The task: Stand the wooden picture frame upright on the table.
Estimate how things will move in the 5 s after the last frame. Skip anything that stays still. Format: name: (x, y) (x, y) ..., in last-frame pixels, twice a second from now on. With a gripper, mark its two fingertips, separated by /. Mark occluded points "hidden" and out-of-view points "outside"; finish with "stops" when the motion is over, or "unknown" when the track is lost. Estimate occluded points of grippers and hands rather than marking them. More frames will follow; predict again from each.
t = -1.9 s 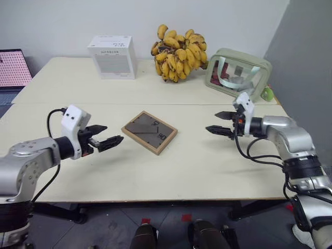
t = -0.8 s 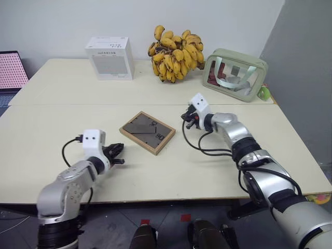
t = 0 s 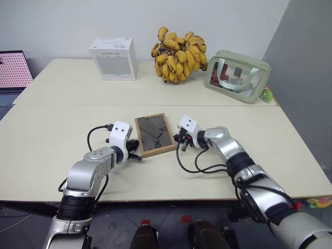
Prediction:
wooden picture frame: (155, 134) (169, 152) (166, 152) (164, 153) (161, 149) (159, 145) (158, 141) (155, 143) (151, 140) (153, 137) (156, 135)
left gripper: (137, 141)/(139, 143) (148, 158)/(150, 160) (138, 160)/(138, 161) (148, 161)/(145, 164) (161, 159)/(156, 164) (163, 154)/(158, 159) (162, 150)/(158, 155) (159, 154)/(155, 159) (149, 146)/(146, 153) (149, 146)/(146, 151) (144, 141)/(141, 145)
right gripper: (174, 136)/(173, 138) (199, 156)/(199, 157) (201, 146)/(200, 148) (186, 153)/(185, 154) (177, 156)/(177, 157) (186, 153)/(185, 155) (201, 148)/(200, 149) stops

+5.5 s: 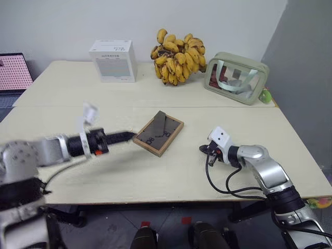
wooden picture frame: (158, 134) (164, 135) (169, 136) (172, 136) (169, 137) (165, 139) (162, 137) (164, 131) (168, 118) (172, 118) (176, 122)
left gripper: (136, 134)/(135, 136) (136, 127)/(135, 129) (147, 142)/(147, 144) (156, 155)/(155, 157) (158, 151)/(156, 154) (160, 146)/(156, 151) (164, 144)/(160, 149) (165, 143)/(161, 148) (171, 135)/(168, 138) (177, 137)/(173, 140) (181, 142)/(177, 146)
right gripper: (200, 147)/(199, 149) (194, 146)/(193, 148) (189, 145)/(188, 147) (188, 147)/(187, 149) (185, 145)/(184, 147) (182, 144)/(181, 146) (182, 145)/(182, 147) (196, 143)/(195, 145) (195, 122)/(190, 129) (179, 108)/(169, 121) (186, 113)/(179, 130)

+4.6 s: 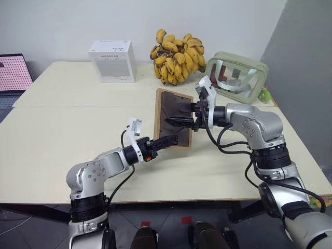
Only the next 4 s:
wooden picture frame: (173, 119) (176, 123) (177, 130) (185, 137) (188, 140) (179, 129) (170, 109) (174, 110) (177, 110)
left gripper: (178, 138)/(174, 141) (182, 143)/(177, 147) (180, 147)/(176, 152) (186, 152)/(181, 156) (189, 154)/(184, 159) (159, 149)/(163, 155) (121, 137)/(139, 144) (127, 130)/(144, 139) (131, 122)/(148, 133)
right gripper: (175, 106)/(164, 120) (188, 114)/(183, 132) (217, 131)/(220, 115) (205, 131)/(203, 109) (199, 129)/(198, 121) (189, 126)/(187, 125) (178, 116)/(174, 120) (177, 121)/(169, 127) (179, 123)/(169, 131)

